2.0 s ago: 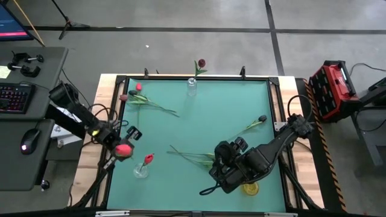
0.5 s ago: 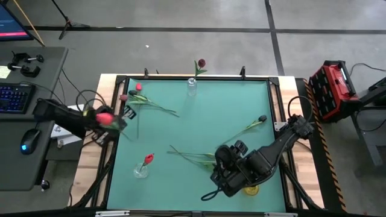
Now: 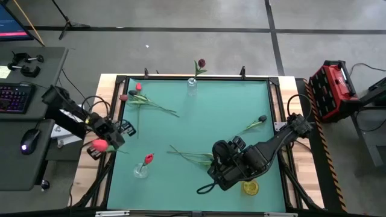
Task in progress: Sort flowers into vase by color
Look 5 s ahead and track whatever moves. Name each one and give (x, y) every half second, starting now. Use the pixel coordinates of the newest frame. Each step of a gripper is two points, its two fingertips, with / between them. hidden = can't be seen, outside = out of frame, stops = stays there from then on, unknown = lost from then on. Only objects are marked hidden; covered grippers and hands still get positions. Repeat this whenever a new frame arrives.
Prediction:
red tulip: (105, 147) (119, 169) (107, 180) (111, 171) (114, 181) (125, 190) (141, 190) (150, 189) (153, 188) stops
robot's left gripper: (116, 152)/(116, 152) (126, 169)/(126, 169) (121, 176)/(121, 176) (125, 162)/(125, 162) (108, 178)/(108, 178) (134, 189)/(134, 189) (143, 188)/(143, 188) (150, 188)/(150, 188) (152, 187)/(150, 189) stops
robot's right gripper: (211, 159)/(219, 150) (211, 159)/(219, 150) (211, 159)/(219, 149) (211, 161)/(219, 151) (211, 158)/(219, 149) (210, 158)/(218, 149) (209, 159)/(217, 149) (208, 159)/(216, 150) (206, 160)/(214, 151) (173, 183)/(177, 173) (163, 194)/(163, 194)

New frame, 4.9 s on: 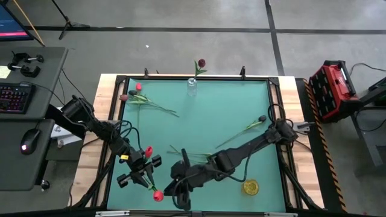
red tulip: (153, 189) (153, 189) (150, 181) (152, 174) (149, 172) (145, 173) stops
robot's left gripper: (154, 186)/(150, 188) (154, 186)/(150, 188) (156, 183)/(152, 186) (157, 176)/(148, 181) (144, 168)/(132, 174) (135, 162)/(122, 168) (139, 149)/(126, 158) (177, 103)/(174, 113) (179, 92)/(181, 98) (176, 96)/(179, 102) (175, 109)/(176, 113)
robot's right gripper: (164, 193)/(164, 192) (160, 199)/(160, 199) (157, 192)/(157, 192) (155, 186)/(155, 186) (154, 182)/(154, 182) (154, 184)/(154, 184) (156, 183)/(156, 183) (176, 157)/(176, 157) (205, 140)/(205, 140) (224, 137)/(224, 137) (238, 137)/(238, 137)

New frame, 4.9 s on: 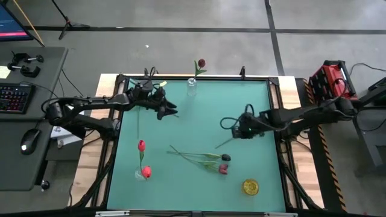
black tulip: (248, 128) (248, 128) (248, 128) (247, 128) (242, 121) (241, 127) (247, 144) (254, 159) (262, 171) (271, 183) (270, 178)
robot's right gripper: (236, 137)/(236, 137) (243, 135)/(243, 135) (243, 128)/(249, 133) (243, 127)/(247, 132) (241, 121)/(241, 121) (242, 135)/(242, 135) (245, 159)/(245, 159) (250, 163)/(250, 163) (252, 172)/(250, 168) (270, 194)/(264, 187) (286, 202)/(281, 196)

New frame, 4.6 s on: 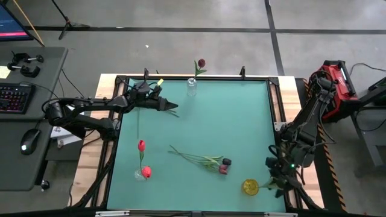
black tulip: (273, 185) (269, 176) (266, 167) (260, 166) (250, 173) (244, 176) stops
black tulip: (207, 158) (207, 158) (207, 158) (207, 158) (207, 158) (207, 158) (207, 158) (207, 158) (207, 158) (210, 154) (224, 122)
robot's left gripper: (176, 106)/(178, 106) (176, 106)/(178, 106) (176, 105)/(178, 106) (176, 107)/(177, 109) (176, 108)/(177, 110) (177, 107)/(178, 109) (185, 118)/(185, 125) (205, 144)/(201, 152) (203, 151)/(201, 159) (206, 149)/(206, 153) (217, 125)/(217, 125)
robot's right gripper: (276, 198)/(270, 191) (284, 200)/(280, 194) (265, 169)/(266, 162) (248, 156)/(250, 150) (266, 178)/(266, 175) (242, 148)/(242, 144) (228, 139)/(227, 134) (237, 128)/(234, 125) (239, 129)/(236, 125) (236, 121)/(235, 119) (242, 110)/(238, 107)

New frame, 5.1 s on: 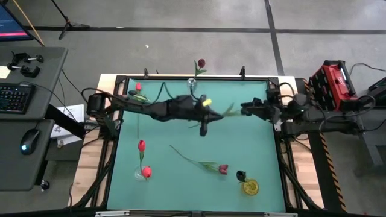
black tulip: (227, 115) (235, 110) (242, 106) (241, 100) (240, 93) (241, 94) (243, 96) (253, 98) (264, 121) (266, 141) (276, 153)
robot's left gripper: (222, 118)/(222, 118) (238, 126)/(238, 126) (239, 113)/(239, 113) (238, 106)/(238, 106) (237, 101)/(237, 101) (237, 100)/(237, 100) (238, 103)/(238, 103) (237, 102)/(237, 106) (222, 109)/(221, 115) (218, 106)/(217, 113) (211, 98)/(211, 104)
robot's right gripper: (246, 108)/(241, 105) (269, 101)/(260, 95) (256, 108)/(250, 103) (235, 105)/(233, 101) (246, 99)/(243, 94) (237, 99)/(236, 95) (235, 97)/(234, 95) (244, 95)/(244, 95) (257, 126)/(257, 126) (259, 146)/(259, 146) (271, 160)/(271, 160)

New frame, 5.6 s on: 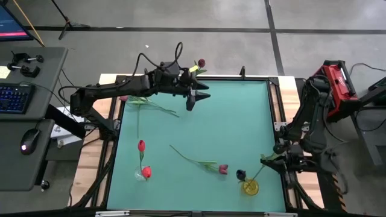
black tulip: (244, 178) (244, 179) (244, 182) (244, 181) (244, 181) (244, 181) (248, 179) (266, 170) (262, 169) stops
black tulip: (269, 160) (273, 160) (269, 158) (271, 156) (267, 163) (268, 173) (274, 181) (276, 181) (273, 178) stops
robot's right gripper: (261, 161)/(261, 161) (263, 163)/(263, 163) (260, 162)/(260, 162) (263, 158)/(263, 158) (259, 161)/(259, 161) (261, 175)/(260, 173) (276, 193)/(271, 185) (278, 188)/(273, 182) (274, 184)/(269, 178) (271, 179)/(266, 174) (274, 179)/(267, 173)

